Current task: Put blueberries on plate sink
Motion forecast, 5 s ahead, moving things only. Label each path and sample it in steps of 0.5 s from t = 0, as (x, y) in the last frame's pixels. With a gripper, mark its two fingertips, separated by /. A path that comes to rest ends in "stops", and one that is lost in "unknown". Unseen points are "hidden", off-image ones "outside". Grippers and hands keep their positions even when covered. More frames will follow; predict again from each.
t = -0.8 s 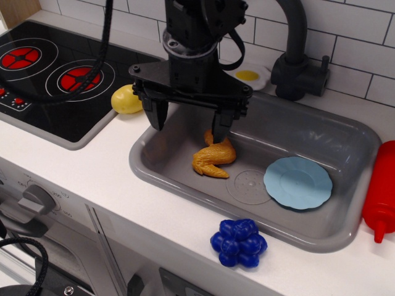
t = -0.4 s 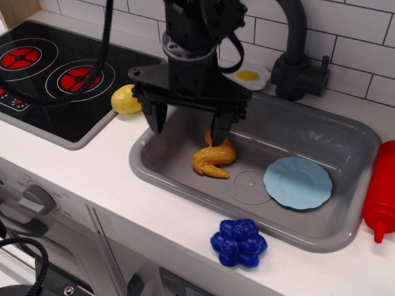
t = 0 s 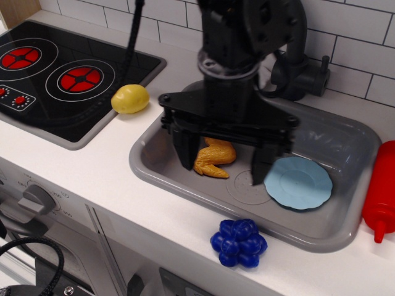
blue toy blueberry cluster: (239, 243) (239, 243) (239, 243) (239, 243) (239, 243) (248, 246) (246, 203) (261, 158) (294, 161) (310, 166) (309, 170)
black robot gripper: (188, 169)/(257, 184) (206, 209)/(278, 226) (222, 231)/(294, 248) (214, 231)/(282, 248) (209, 250)/(276, 266) (215, 258)/(278, 273) (214, 221)/(277, 227) (233, 177)/(289, 175) (269, 178)/(318, 176) (287, 183)/(333, 180) (288, 184)/(336, 181)

